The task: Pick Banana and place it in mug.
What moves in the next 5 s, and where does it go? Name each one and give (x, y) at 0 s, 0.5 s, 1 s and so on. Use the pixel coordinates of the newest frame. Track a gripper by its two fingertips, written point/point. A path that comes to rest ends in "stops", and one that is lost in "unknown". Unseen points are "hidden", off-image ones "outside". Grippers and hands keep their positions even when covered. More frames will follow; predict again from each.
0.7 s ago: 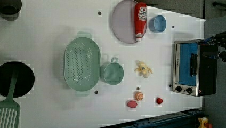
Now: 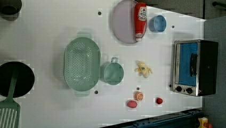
yellow peeled toy banana: (144, 69) (144, 69) (144, 69) (144, 69) (144, 68) (165, 65) (190, 61) (181, 66) (147, 78) (123, 77) (119, 70)
black robot gripper: outside outside (153, 74)/(164, 80) (147, 73)/(155, 77) (140, 71)/(146, 73) (159, 69)/(164, 71) (182, 67)/(188, 70) (175, 73)/(181, 75) (142, 86)/(148, 87) (119, 84)/(125, 85) (116, 76)/(123, 77)

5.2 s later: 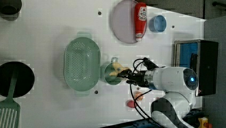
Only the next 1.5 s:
yellow peeled toy banana: (119, 71) (114, 74) stops
black robot gripper: (117, 75)/(124, 77) (125, 71)/(137, 79) (161, 65)/(172, 78) (209, 59)/(216, 76)

